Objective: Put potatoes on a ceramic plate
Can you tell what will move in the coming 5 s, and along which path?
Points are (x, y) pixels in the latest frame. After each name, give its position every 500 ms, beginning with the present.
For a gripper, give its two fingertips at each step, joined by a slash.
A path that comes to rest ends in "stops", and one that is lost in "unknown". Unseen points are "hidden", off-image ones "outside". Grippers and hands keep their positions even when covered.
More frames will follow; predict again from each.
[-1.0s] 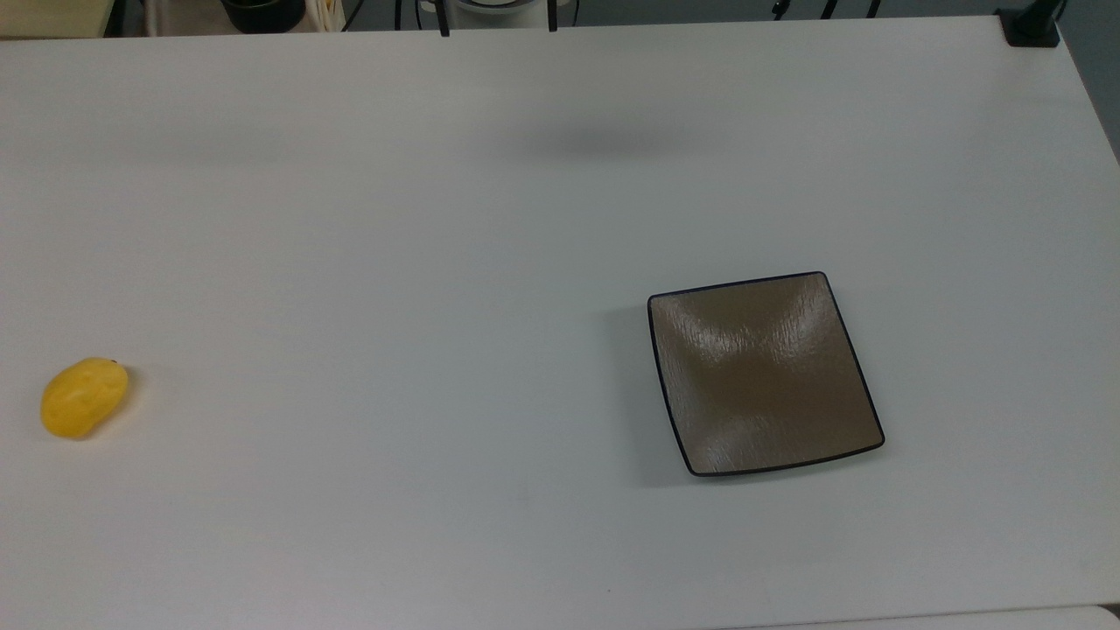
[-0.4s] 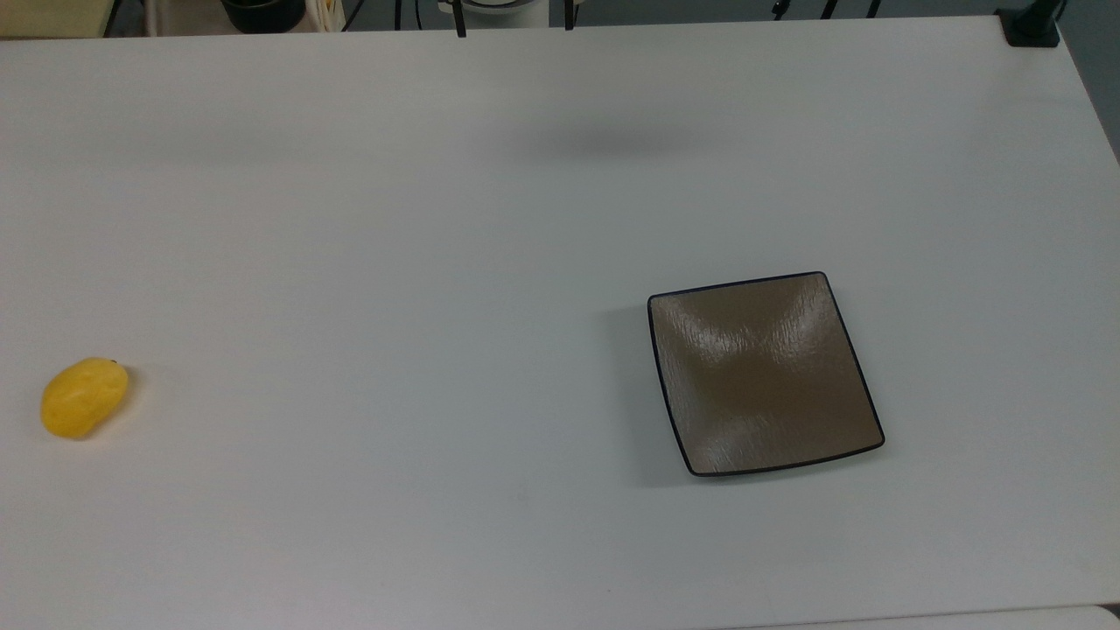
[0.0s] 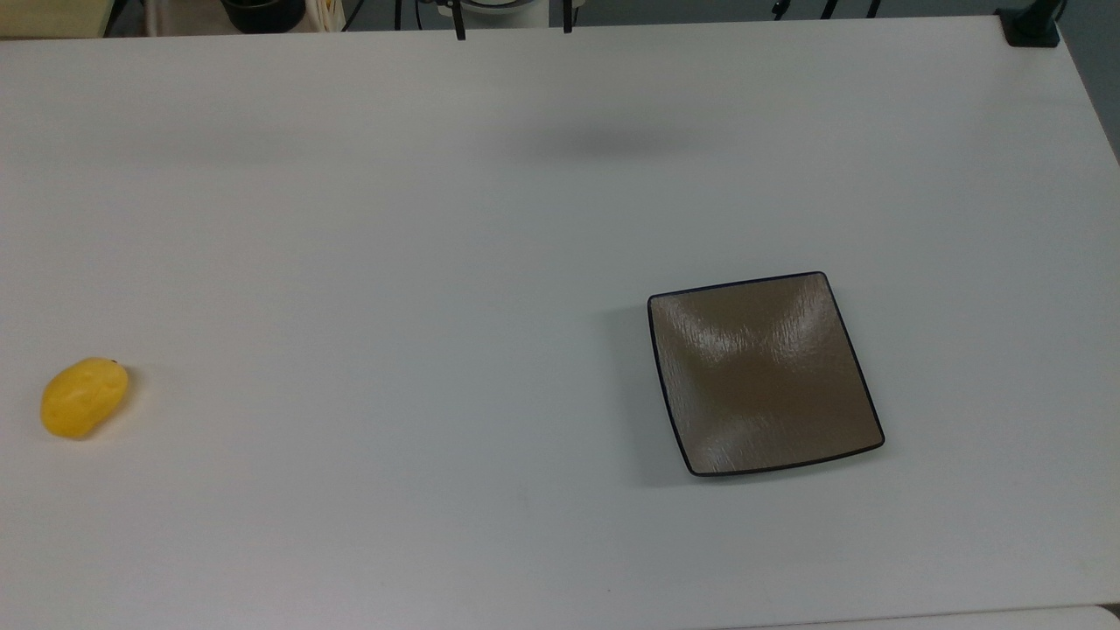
yellow potato: (84, 397) (84, 397) (84, 397) (84, 397) (84, 397) (84, 397) (84, 397) (82, 398) (85, 400) (183, 342) (397, 255)
gripper: (465, 35)/(561, 29) (402, 52)/(496, 36) (237, 123)/(334, 137) (97, 242)/(169, 284) (51, 319)/(102, 368) (37, 342)/(84, 392) (46, 359)/(93, 408) (57, 377)/(92, 412) (59, 382)/(93, 414) (114, 336)/(159, 367) (364, 235)/(427, 250)

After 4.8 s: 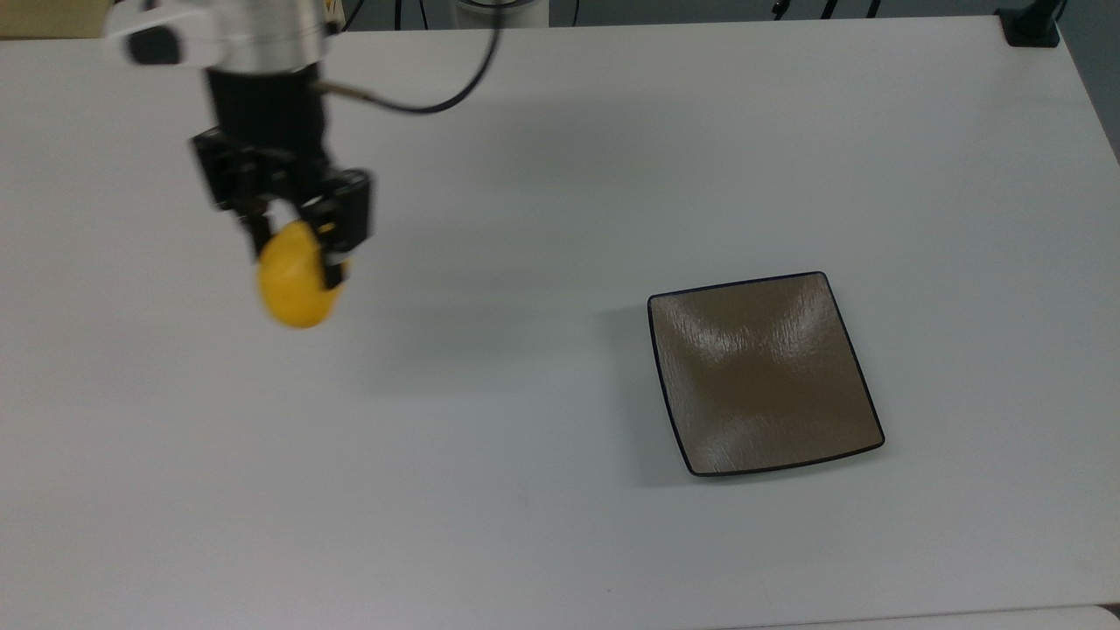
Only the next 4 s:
yellow potato: (301, 273) (532, 230) (704, 294) (765, 347) (765, 361) (759, 369) stops
gripper: (253, 267)/(311, 289) (502, 217)/(570, 223) (665, 290)/(733, 286) (738, 352)/(799, 344) (735, 380)/(792, 373) (724, 372)/(808, 361) (608, 202)/(703, 209) (478, 25)/(573, 45) (457, 17)/(553, 22)

